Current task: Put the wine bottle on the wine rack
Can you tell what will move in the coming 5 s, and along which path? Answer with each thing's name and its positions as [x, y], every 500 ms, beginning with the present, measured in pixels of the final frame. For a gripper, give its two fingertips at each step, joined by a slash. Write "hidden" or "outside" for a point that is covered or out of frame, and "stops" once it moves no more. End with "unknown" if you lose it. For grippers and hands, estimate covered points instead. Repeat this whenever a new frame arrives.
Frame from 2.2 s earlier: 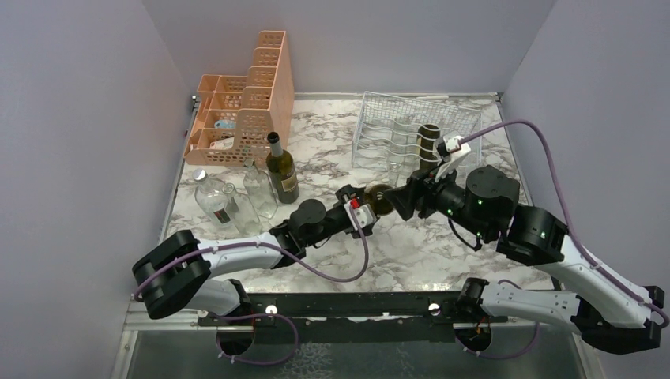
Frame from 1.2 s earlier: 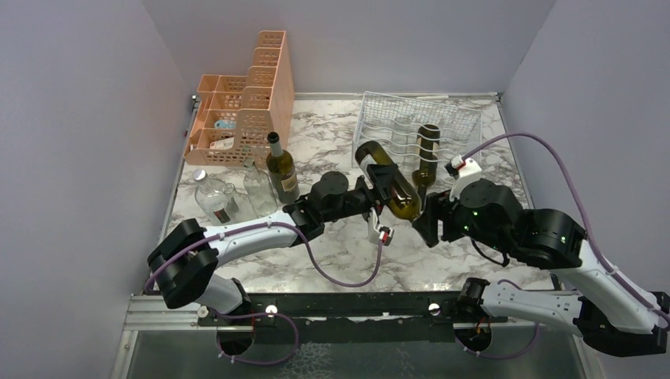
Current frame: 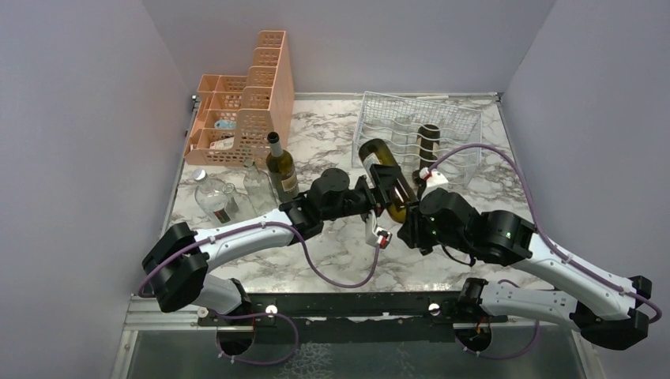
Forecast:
green wine bottle with dark label: [387, 183] [403, 181] [404, 186] [380, 194] [368, 193] [366, 184] [366, 182] [365, 169] [365, 156] [368, 148] [369, 144]
robot's left gripper: [400, 168]/[389, 187] [392, 148]/[389, 177] [325, 113]/[360, 139] [304, 157]/[337, 177] [308, 159]/[340, 180] [308, 158]/[340, 180] [307, 158]/[339, 179] [307, 158]/[339, 179] [308, 152]/[341, 173] [312, 148]/[345, 170] [315, 146]/[348, 167]
robot's right gripper: [401, 231]/[410, 228] [420, 215]/[430, 215] [401, 229]/[410, 229] [371, 237]/[380, 236] [368, 231]/[377, 230] [363, 220]/[372, 221] [364, 220]/[373, 220] [357, 211]/[365, 213] [348, 187]/[355, 190] [351, 176]/[358, 179] [354, 174]/[361, 176]

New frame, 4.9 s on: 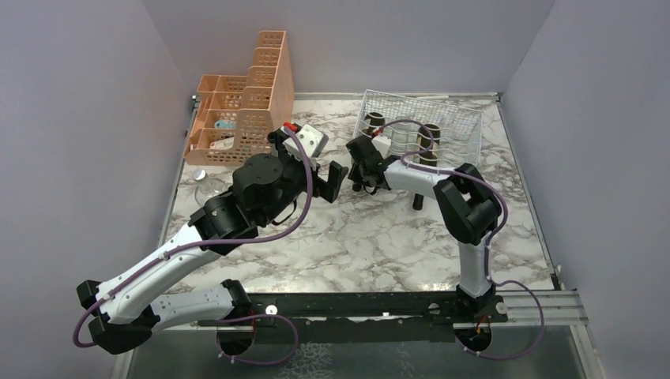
green wine bottle with cream label: [282, 172] [282, 172] [282, 172] [282, 172] [282, 172] [282, 172] [282, 172] [292, 174] [320, 181] [348, 189] [360, 198]
robot's left gripper: [314, 146]/[347, 168] [317, 145]/[350, 167] [312, 144]/[346, 166] [293, 133]/[330, 154] [255, 126]/[296, 144] [232, 129]/[275, 144] [236, 131]/[278, 146] [236, 131]/[279, 146] [247, 138]/[288, 153] [297, 170]/[329, 187] [334, 201]/[357, 224]
robot's right gripper: [353, 175]/[361, 178] [351, 169]/[364, 173] [347, 160]/[366, 166] [340, 169]/[358, 168] [294, 164]/[309, 151] [266, 151]/[281, 137] [262, 145]/[271, 135] [265, 147]/[271, 141] [299, 158]/[305, 151] [343, 160]/[351, 155] [364, 170]/[372, 167]

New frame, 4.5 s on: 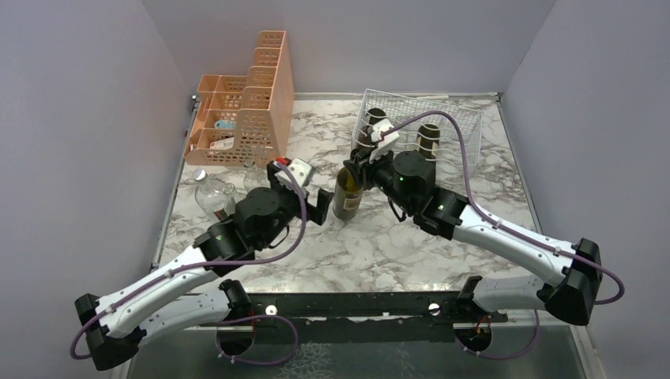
green wine bottle with cream label: [350, 189] [361, 199] [370, 207] [372, 211] [373, 215] [369, 193] [377, 184] [376, 185] [374, 185] [390, 187] [415, 191]
robot's left gripper: [302, 175]/[333, 193] [337, 200]/[359, 224] [358, 200]/[376, 227] [369, 207]/[379, 230] [365, 202]/[371, 230] [375, 175]/[372, 199] [389, 172]/[378, 187] [392, 176]/[379, 190] [390, 177]/[377, 191] [395, 167]/[382, 185] [390, 137]/[394, 169]
robot's right gripper: [345, 160]/[353, 156] [365, 171]/[373, 167] [376, 176]/[384, 173] [375, 185]/[383, 181] [386, 190]/[403, 178] [400, 207]/[418, 195] [406, 226]/[426, 216] [392, 236]/[410, 228] [389, 235]/[397, 231] [404, 224]/[412, 222] [420, 227]/[429, 228]

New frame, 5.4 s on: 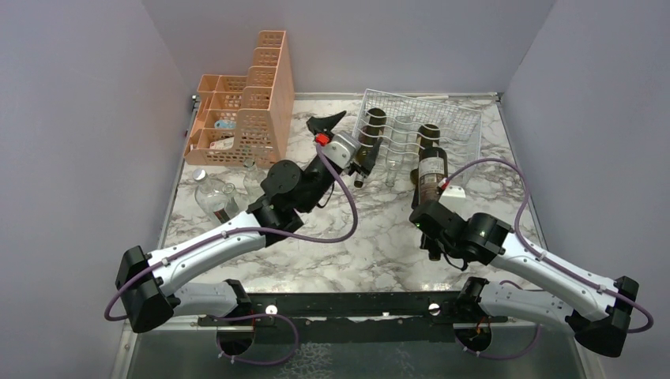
green wine bottle with cream label: [430, 193] [445, 206] [442, 208] [441, 200] [442, 189] [444, 173] [448, 164] [452, 161] stops
robot's left gripper: [348, 112]/[382, 138] [338, 150]/[370, 167] [336, 153]/[366, 172] [334, 155]/[365, 175] [331, 154]/[362, 174] [323, 152]/[355, 172] [323, 152]/[355, 172] [322, 154]/[354, 174] [321, 155]/[353, 175] [321, 154]/[353, 174] [307, 135]/[343, 155]
robot's right gripper: [424, 238]/[434, 239] [428, 248]/[437, 251] [425, 247]/[434, 250] [424, 237]/[432, 240] [426, 226]/[434, 228] [429, 207]/[437, 209] [437, 199]/[445, 201] [441, 193]/[450, 194] [439, 187]/[459, 190] [432, 168]/[454, 172] [378, 176]/[399, 170]

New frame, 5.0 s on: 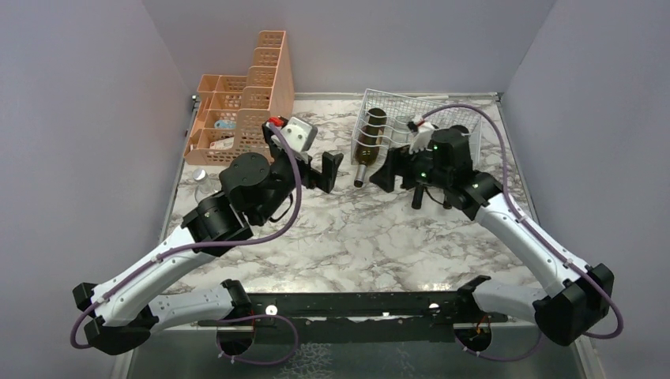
clear glass wine bottle: hidden [260, 192] [260, 192] [261, 192] [286, 195] [335, 200] [352, 206] [358, 205] [362, 200] [370, 195] [363, 196]
robot's left gripper: [305, 134]/[342, 154] [253, 121]/[296, 133] [225, 123]/[270, 131] [225, 125]/[270, 133] [229, 131]/[273, 138] [292, 181]/[324, 195] [332, 196]/[355, 221] [351, 200]/[368, 224] [362, 193]/[373, 212] [363, 183]/[370, 205] [371, 184]/[369, 203]
robot's right gripper: [371, 178]/[391, 171] [287, 192]/[303, 178] [242, 177]/[256, 161] [244, 172]/[249, 165] [275, 176]/[281, 169] [335, 172]/[344, 167] [357, 176]/[365, 173] [361, 179]/[369, 177] [365, 178]/[386, 172] [392, 191]/[415, 185] [380, 211]/[403, 200]

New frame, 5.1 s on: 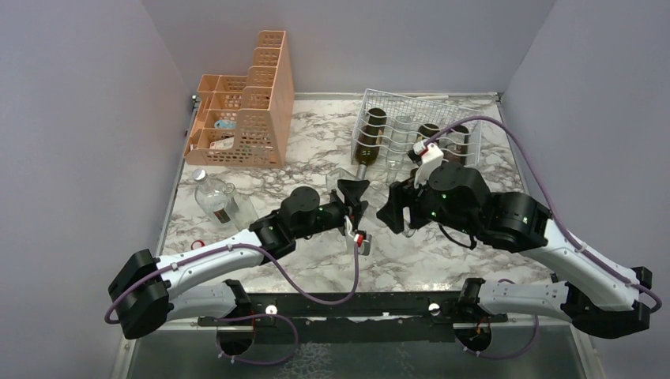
clear glass wine bottle: [361, 196] [356, 198] [358, 198] [375, 177] [387, 146] [381, 130] [376, 120] stops
robot's left gripper: [370, 184]/[369, 202] [366, 188]/[363, 205] [363, 188]/[358, 209] [357, 178]/[358, 206] [320, 144]/[351, 171] [290, 138]/[328, 150] [283, 146]/[321, 158] [284, 147]/[322, 159] [285, 148]/[323, 159] [284, 147]/[322, 159] [265, 135]/[306, 146]
robot's right gripper: [379, 213]/[401, 201] [366, 226]/[387, 214] [359, 226]/[375, 217] [379, 199]/[398, 193] [392, 161]/[412, 160] [377, 146]/[395, 149] [370, 125]/[386, 130] [367, 127]/[382, 134] [363, 129]/[381, 136] [363, 119]/[388, 128] [338, 138]/[356, 131]

